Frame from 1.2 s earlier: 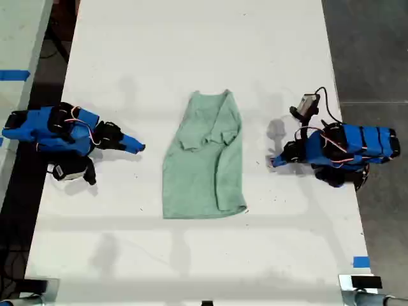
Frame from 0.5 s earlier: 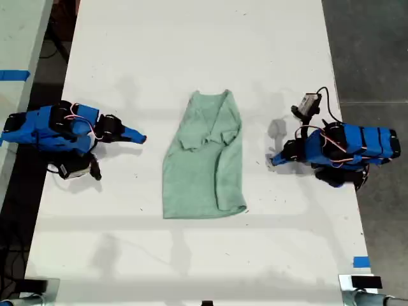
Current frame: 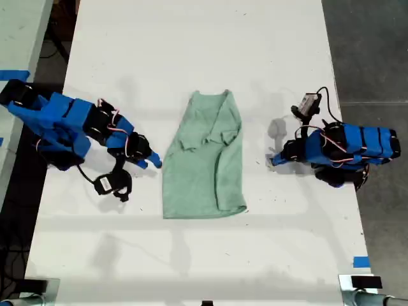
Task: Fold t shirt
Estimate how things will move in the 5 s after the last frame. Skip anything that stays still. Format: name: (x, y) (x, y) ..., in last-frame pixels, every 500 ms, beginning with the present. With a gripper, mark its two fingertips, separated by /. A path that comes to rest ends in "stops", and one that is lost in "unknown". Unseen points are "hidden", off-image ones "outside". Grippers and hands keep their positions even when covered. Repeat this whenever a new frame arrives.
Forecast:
robot's left gripper: (150, 166)/(157, 165) (164, 185)/(173, 184) (172, 186)/(173, 186) (159, 180)/(159, 180) (180, 168)/(181, 168) (199, 170)/(200, 170) (205, 171)/(205, 171) (209, 172)/(215, 171) (204, 170)/(210, 169) (166, 147)/(166, 147) (140, 147)/(140, 147)

